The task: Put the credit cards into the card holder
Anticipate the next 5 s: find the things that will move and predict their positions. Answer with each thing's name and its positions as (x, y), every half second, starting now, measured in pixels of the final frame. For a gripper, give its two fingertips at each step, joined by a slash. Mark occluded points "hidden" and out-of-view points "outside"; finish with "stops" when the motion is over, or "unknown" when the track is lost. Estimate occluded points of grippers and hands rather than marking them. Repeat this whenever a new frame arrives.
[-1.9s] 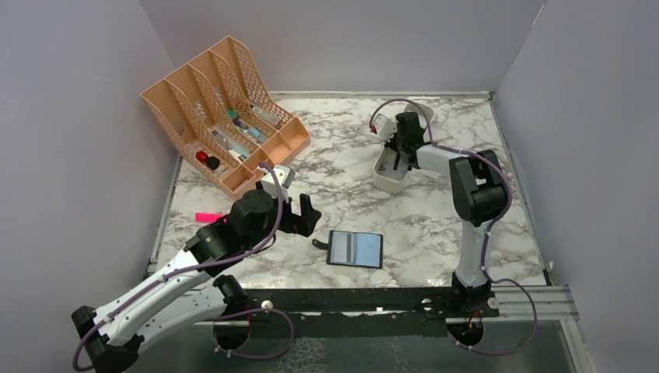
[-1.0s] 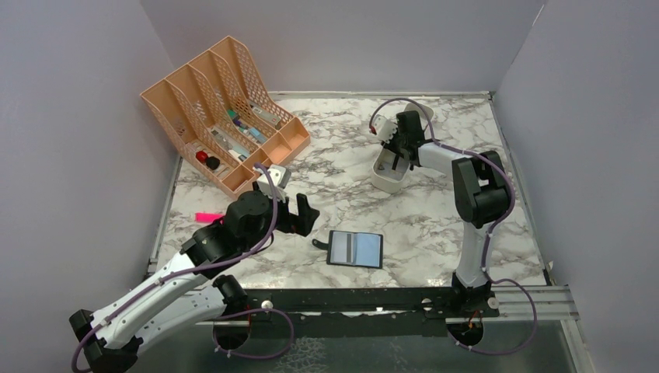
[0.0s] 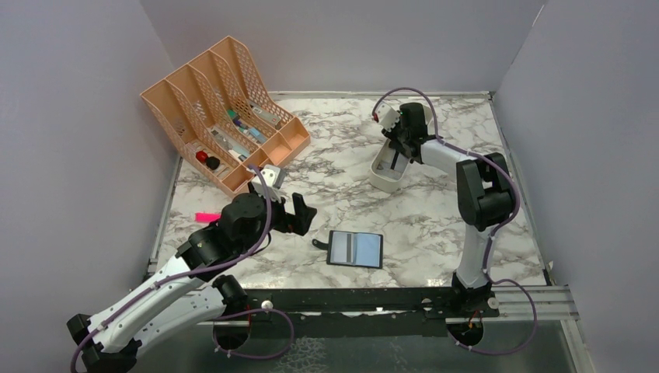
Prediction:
grey credit card with black stripe: hidden hidden hidden (401, 145) (401, 145) (401, 144) (402, 141) (405, 121) (382, 150) (372, 177) (371, 190)
robot's left gripper: (287, 200)/(315, 209) (286, 199)/(314, 208) (286, 199)/(314, 208) (286, 199)/(314, 208) (286, 199)/(314, 208) (286, 199)/(313, 208) (286, 199)/(314, 208) (287, 200)/(315, 209) (308, 203)/(325, 206) (346, 193)/(355, 194) (363, 191)/(367, 192)
robot's right gripper: (402, 136)/(408, 128) (404, 136)/(409, 128) (408, 129)/(411, 126) (410, 128)/(413, 125) (410, 129)/(411, 128) (410, 126)/(412, 124) (411, 125)/(412, 123) (404, 117)/(404, 117) (383, 140)/(383, 140) (376, 185)/(376, 185) (378, 188)/(378, 188)

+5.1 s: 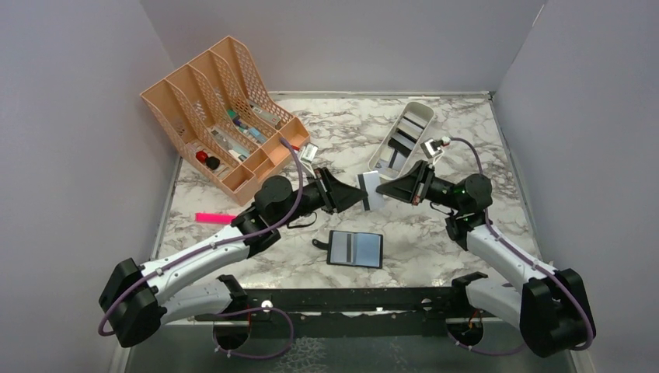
grey credit card with black stripe: (371, 191) (363, 199) (356, 212) (348, 237) (345, 248) (345, 247) (345, 246) (344, 246) (346, 246) stops
robot's left gripper: (364, 192)/(367, 192) (364, 195)/(364, 195) (351, 221)/(351, 221) (344, 246)/(344, 246) (346, 252)/(346, 252) (348, 251)/(348, 251) (345, 246)/(345, 246) (345, 247)/(345, 247) (347, 248)/(347, 248) (349, 250)/(349, 250) (347, 249)/(354, 248)
robot's right gripper: (377, 188)/(377, 188) (374, 188)/(374, 188) (379, 197)/(384, 199) (385, 234)/(391, 238) (382, 243)/(388, 245) (377, 247)/(382, 248) stops

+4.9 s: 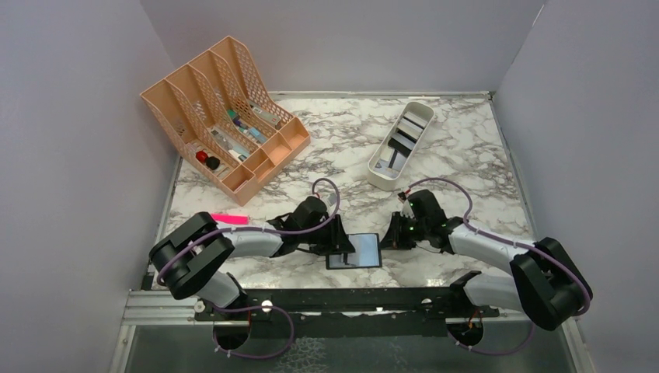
robot's left gripper: (348, 250)/(354, 249) (342, 247)/(348, 246) (352, 250)/(356, 250) (354, 252)/(361, 251) (330, 242)/(344, 242) (305, 247)/(322, 247) (318, 248)/(321, 248) (325, 248)/(325, 248) (331, 248)/(331, 248) (336, 249)/(336, 249) (339, 246)/(339, 246)
robot's right gripper: (379, 246)/(381, 246) (380, 248)/(381, 248) (379, 251)/(380, 252) (379, 248)/(382, 248) (378, 242)/(384, 243) (374, 247)/(382, 249) (371, 249)/(381, 253) (368, 252)/(376, 256) (361, 240)/(365, 244) (350, 243)/(353, 245) (354, 242)/(356, 242)

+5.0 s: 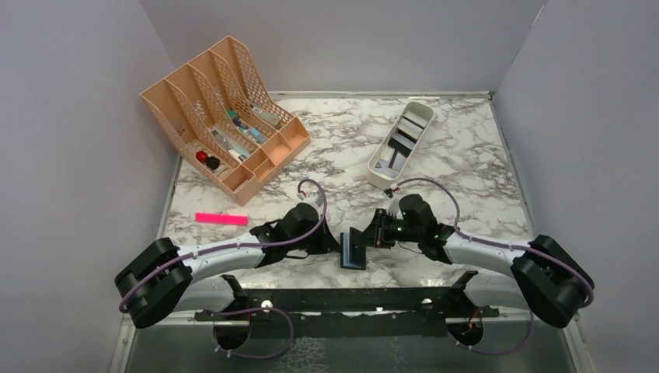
robot's right gripper: (354, 242)/(356, 242) (349, 241)/(351, 242) (348, 244)/(350, 244) (348, 244)/(350, 244) (350, 245)/(352, 245) (351, 244)/(353, 244) (346, 250)/(348, 250) stops

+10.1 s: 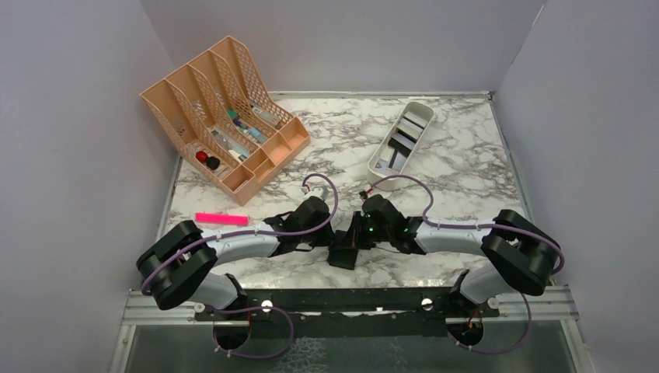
robot's right gripper: (340, 245)/(340, 245) (340, 244)/(340, 244) (342, 244)/(342, 244) (342, 245)/(342, 245) (343, 246)/(343, 246) (345, 247)/(345, 247) (350, 243)/(353, 244) (342, 239)/(344, 239) (343, 248)/(346, 248) stops

